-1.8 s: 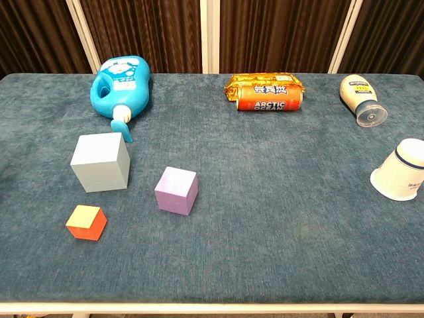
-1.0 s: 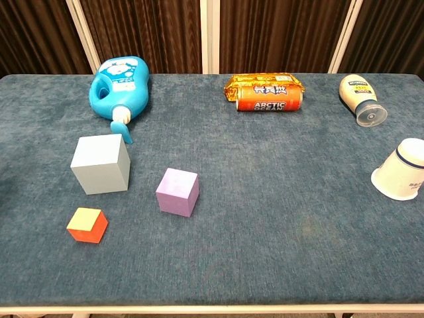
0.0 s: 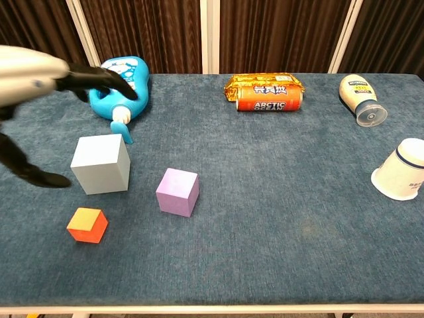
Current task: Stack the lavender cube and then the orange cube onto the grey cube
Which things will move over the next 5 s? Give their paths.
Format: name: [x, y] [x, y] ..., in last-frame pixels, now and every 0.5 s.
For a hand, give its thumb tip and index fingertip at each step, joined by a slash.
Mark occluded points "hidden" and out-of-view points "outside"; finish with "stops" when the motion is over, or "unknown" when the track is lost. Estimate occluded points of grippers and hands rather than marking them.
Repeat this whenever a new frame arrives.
lavender cube: [178, 192] [178, 192] [178, 192] [178, 192] [178, 192] [181, 186] [161, 142] [111, 116] [94, 125] [99, 132] [102, 136]
five-fingered robot hand: [69, 183]/[136, 97] [158, 213]/[218, 143] [168, 214]/[214, 158] [168, 211]/[205, 166] [170, 209]/[203, 172] [174, 202]/[205, 169] [155, 157]/[183, 123] [107, 130]/[131, 100] [92, 138]/[115, 108] [96, 145]/[120, 115] [99, 149]/[123, 119]

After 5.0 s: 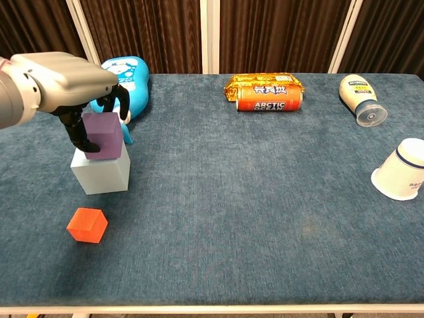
orange cube: [87, 225] [87, 225] [87, 225] [87, 225] [87, 225] [87, 225] [87, 225] [87, 225] [87, 225] [87, 226] [74, 221]
five-fingered robot hand: [99, 149]/[123, 119] [96, 152]/[122, 120] [83, 146]/[118, 100] outside outside [18, 251]/[48, 213] [51, 250]/[90, 208] [67, 247]/[104, 205] [77, 246]/[111, 206] [82, 244]/[112, 209] [73, 238]/[98, 204]

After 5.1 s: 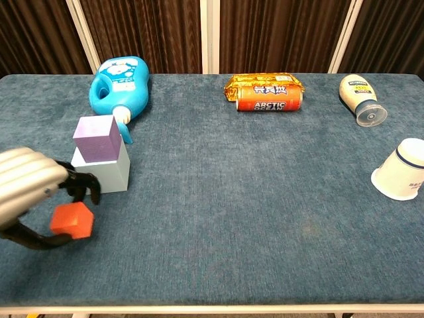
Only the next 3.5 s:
orange cube: [72, 221] [1, 172] [18, 101] [55, 106] [80, 110] [85, 111] [86, 117] [86, 117]
five-fingered robot hand: [71, 237]/[95, 203] [0, 189]/[21, 156] [16, 117]/[44, 87] [53, 121]/[81, 94] [79, 124]/[107, 99] [84, 125]/[111, 100] [84, 132]/[112, 105] [79, 139]/[115, 102]

